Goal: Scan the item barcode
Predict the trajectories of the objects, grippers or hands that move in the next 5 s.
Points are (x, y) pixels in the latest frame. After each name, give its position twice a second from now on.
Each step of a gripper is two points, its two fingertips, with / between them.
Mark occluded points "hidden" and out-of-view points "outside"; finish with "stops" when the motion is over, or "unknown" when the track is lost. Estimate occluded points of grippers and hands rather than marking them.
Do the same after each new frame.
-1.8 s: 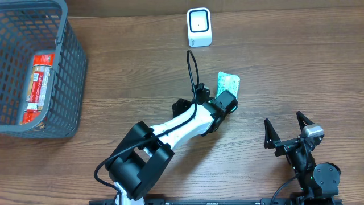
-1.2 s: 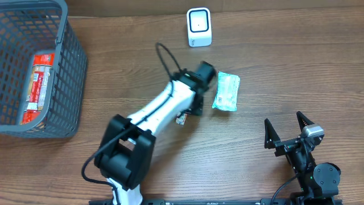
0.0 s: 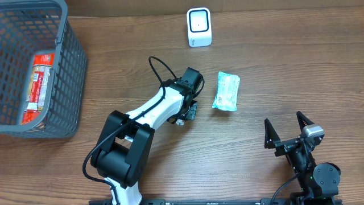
teal wipes packet: (226, 92) (226, 92) (226, 92) (226, 92) (226, 92) (225, 92) (223, 93) (221, 94) (208, 93) (201, 95) (199, 98)
robot's left gripper: (180, 114)/(182, 115) (176, 115)/(187, 116) (174, 116)/(192, 119) (180, 79)/(201, 80) (202, 76)/(225, 77) (207, 85)/(228, 86) (217, 87)/(223, 88) (216, 87)/(216, 87) (203, 87)/(203, 87) (190, 89)/(190, 89) (193, 93)/(193, 93)

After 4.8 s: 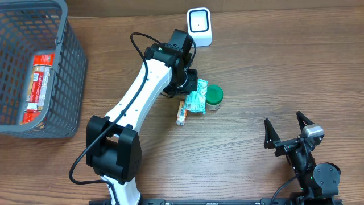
teal wipes packet: (197, 96) (202, 102) stops
jar with green lid: (214, 97) (221, 97) stops
long red and orange pasta pack: (38, 90) (38, 90) (38, 90) (38, 90) (38, 90) (38, 90) (38, 90) (38, 90) (38, 90) (38, 90) (29, 75)
robot's left gripper: (190, 91)/(190, 91) (199, 99)/(199, 99) (193, 96)/(193, 96) (162, 93)/(163, 93) (152, 115)/(154, 115) (148, 129)/(162, 128) (117, 63)/(142, 56) outside/(25, 34) outside/(21, 71) (20, 92)/(46, 82) (37, 94)/(52, 88)

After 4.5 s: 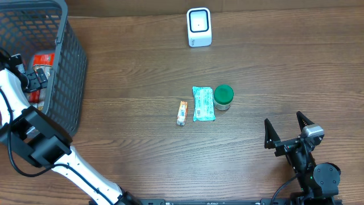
long red and orange pasta pack: (38, 90) (29, 75) (21, 59) (23, 49) (85, 60) (148, 97) (157, 115) stops
robot's left gripper: (20, 92)/(46, 82) (37, 94)/(52, 88) (40, 86)/(42, 85) outside (95, 57)/(97, 56) (154, 103)/(156, 103) (151, 117)/(163, 114) (147, 111)/(165, 108) (160, 115)/(160, 115) (155, 115)/(155, 115) (96, 106)/(119, 92)

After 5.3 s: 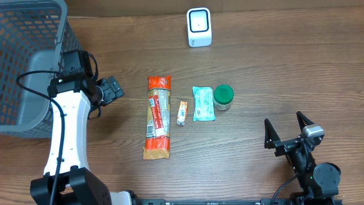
robot's right gripper: (267, 120)/(297, 112) (267, 120)/(297, 112) (267, 120)/(297, 112) (267, 120)/(297, 112) (266, 121)/(295, 112) (260, 126)/(287, 116) (289, 118)/(323, 114) (294, 109)/(331, 112) (271, 92)/(302, 101) (230, 89)/(260, 94) (215, 94)/(244, 95)

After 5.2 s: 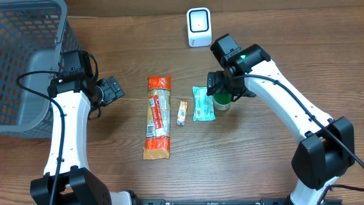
jar with green lid: (222, 97) (222, 97) (222, 97) (222, 97) (223, 97) (223, 97) (225, 96) (227, 97) (229, 97) (232, 99) (225, 76)
robot's right gripper: (213, 90)/(242, 91) (211, 96)/(238, 96) (213, 98)/(235, 98) (215, 99)/(232, 99) (213, 97)/(240, 97) (213, 95)/(239, 95) (215, 95)/(242, 93) (219, 95)/(239, 93) (221, 101)/(241, 99) (224, 102)/(241, 100) (217, 81)/(235, 79)

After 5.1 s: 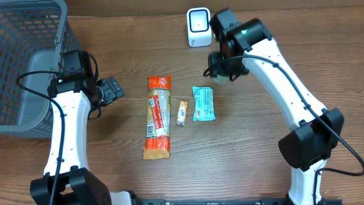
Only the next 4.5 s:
jar with green lid: (223, 71) (217, 39) (200, 17) (196, 6) (199, 4) (201, 7) (201, 8) (201, 9) (201, 9) hidden
robot's right gripper: (214, 72)/(233, 70) (200, 39)/(219, 38) (188, 10)/(206, 7) (187, 8)/(203, 7) outside/(206, 2) (196, 3)/(210, 8) stops

